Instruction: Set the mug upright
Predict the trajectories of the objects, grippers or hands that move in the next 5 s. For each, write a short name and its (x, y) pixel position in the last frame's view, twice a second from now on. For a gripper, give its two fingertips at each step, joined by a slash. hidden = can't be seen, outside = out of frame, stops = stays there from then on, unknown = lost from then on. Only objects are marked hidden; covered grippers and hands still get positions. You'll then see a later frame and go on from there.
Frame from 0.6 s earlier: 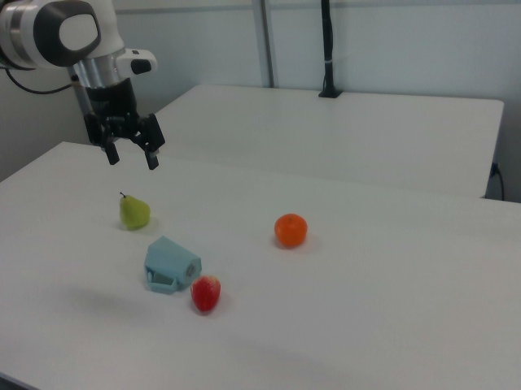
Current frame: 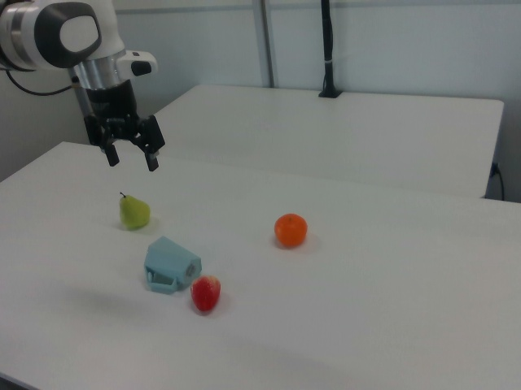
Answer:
light blue mug: (172, 265) (172, 265) (172, 265) (172, 265) (172, 266) (167, 260) (155, 239) (142, 215) (151, 221) (160, 229) (162, 231)
black robot gripper: (114, 164)/(153, 170) (123, 193)/(156, 191) (131, 221)/(158, 213) (141, 241)/(166, 231) (150, 254)/(176, 248) (163, 251)/(176, 250) (159, 233)/(168, 234) (149, 213)/(158, 214) (153, 216)/(170, 218) (156, 221)/(182, 224) (151, 204)/(182, 207)

